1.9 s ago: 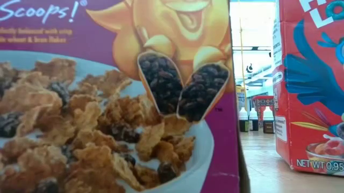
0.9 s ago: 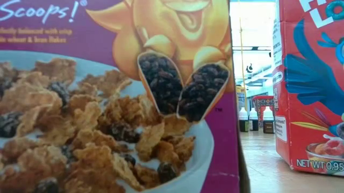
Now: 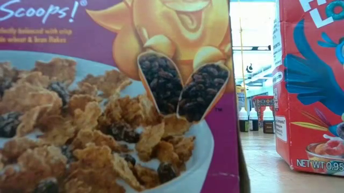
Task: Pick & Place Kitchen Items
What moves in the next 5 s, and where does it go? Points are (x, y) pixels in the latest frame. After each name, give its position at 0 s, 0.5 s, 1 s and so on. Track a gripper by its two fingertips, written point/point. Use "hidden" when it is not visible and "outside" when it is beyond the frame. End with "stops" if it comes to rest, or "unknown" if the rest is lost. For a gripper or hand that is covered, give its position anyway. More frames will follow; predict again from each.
gripper: outside outside (296, 96)/(271, 86) (300, 92)/(275, 85) (305, 87)/(281, 83) (300, 88)/(275, 86) (295, 87)/(270, 86) (284, 79)/(260, 78) (257, 72)/(234, 70) (207, 67)/(188, 64) (185, 80)/(169, 75)

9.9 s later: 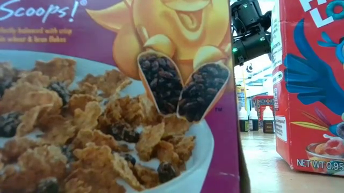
gripper: (180, 83)/(164, 78) (180, 82)/(164, 76) (178, 69)/(163, 64) (175, 54)/(162, 49) (175, 49)/(161, 44) (175, 48)/(161, 43) (175, 55)/(161, 50) (183, 87)/(168, 82) (185, 93)/(170, 87) (184, 91)/(170, 86) (183, 87)/(168, 81)

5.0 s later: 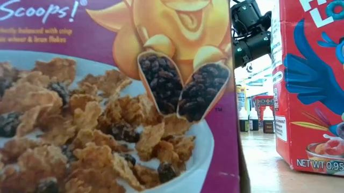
gripper: (183, 87)/(168, 81) (183, 86)/(168, 80) (183, 86)/(168, 80) (183, 86)/(168, 80) (183, 86)/(168, 80) (183, 86)/(168, 80) (183, 86)/(168, 80) (183, 85)/(168, 80) (183, 84)/(168, 79) (180, 67)/(166, 61) (177, 46)/(164, 40)

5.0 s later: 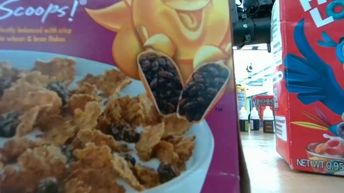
gripper: (177, 46)/(164, 40) (180, 53)/(166, 48) (182, 60)/(167, 55) (187, 78)/(172, 72) (189, 88)/(174, 83) (190, 92)/(175, 87) (188, 94)/(173, 88) (188, 92)/(173, 86) (188, 88)/(173, 83) (202, 80)/(185, 75) (218, 78)/(202, 75)

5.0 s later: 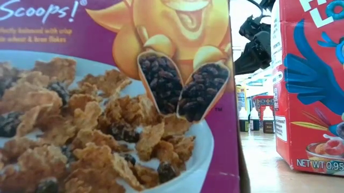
gripper: (218, 78)/(202, 75) (222, 84)/(207, 82) (226, 92)/(211, 90) (226, 99)/(211, 96) (223, 102)/(209, 99) (207, 87)/(191, 83) (196, 83)/(180, 78) (197, 93)/(181, 88) (198, 104)/(182, 98) (199, 106)/(183, 101) (199, 96)/(183, 91)

